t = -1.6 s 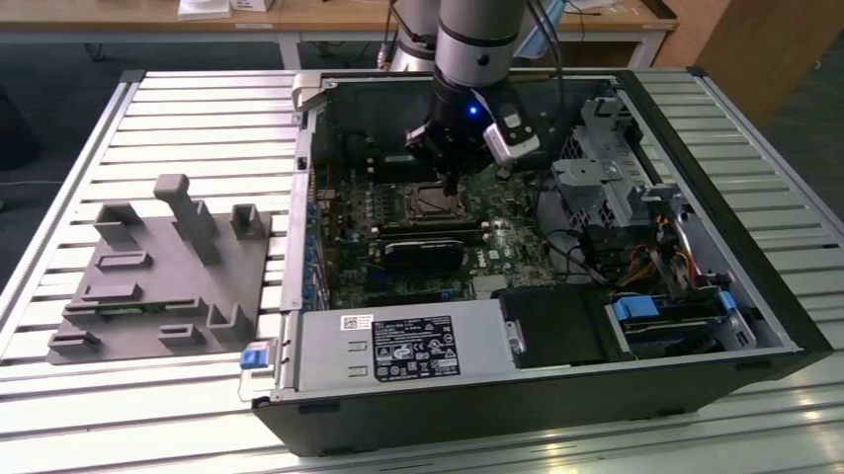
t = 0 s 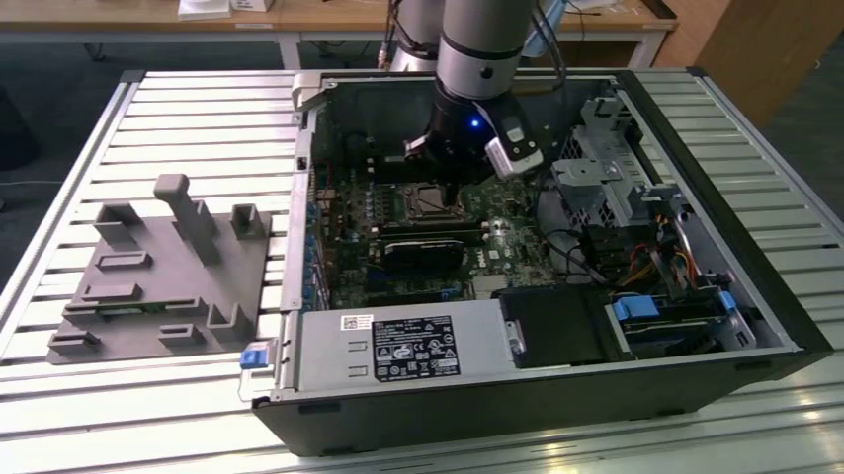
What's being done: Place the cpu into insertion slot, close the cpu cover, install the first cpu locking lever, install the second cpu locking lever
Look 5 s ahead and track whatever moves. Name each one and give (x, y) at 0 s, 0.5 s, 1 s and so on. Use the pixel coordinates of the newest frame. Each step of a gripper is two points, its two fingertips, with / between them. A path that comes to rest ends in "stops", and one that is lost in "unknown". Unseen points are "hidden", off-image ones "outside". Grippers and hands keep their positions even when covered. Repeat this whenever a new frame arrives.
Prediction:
gripper: (446, 209)/(445, 209) (441, 211)/(441, 211) (433, 214)/(432, 214) (427, 216)/(426, 216) (426, 217)/(426, 217) (424, 220)/(423, 220) (417, 222)/(417, 222) stops

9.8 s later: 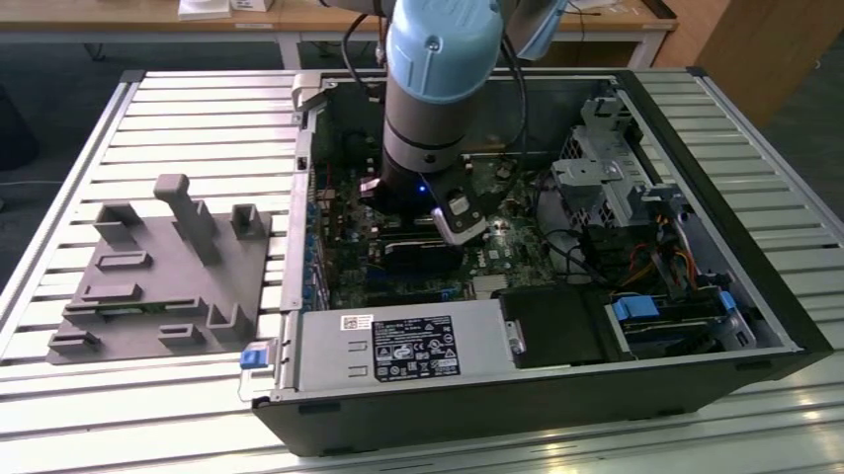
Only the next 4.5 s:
gripper: (407, 227)/(407, 227) (407, 226)/(406, 226) (407, 225)/(406, 225) (406, 224)/(405, 224) (404, 224)/(404, 224) (404, 225)/(403, 225) (404, 225)/(403, 225) (404, 220)/(403, 220) (404, 215)/(403, 215) (404, 209)/(403, 209)

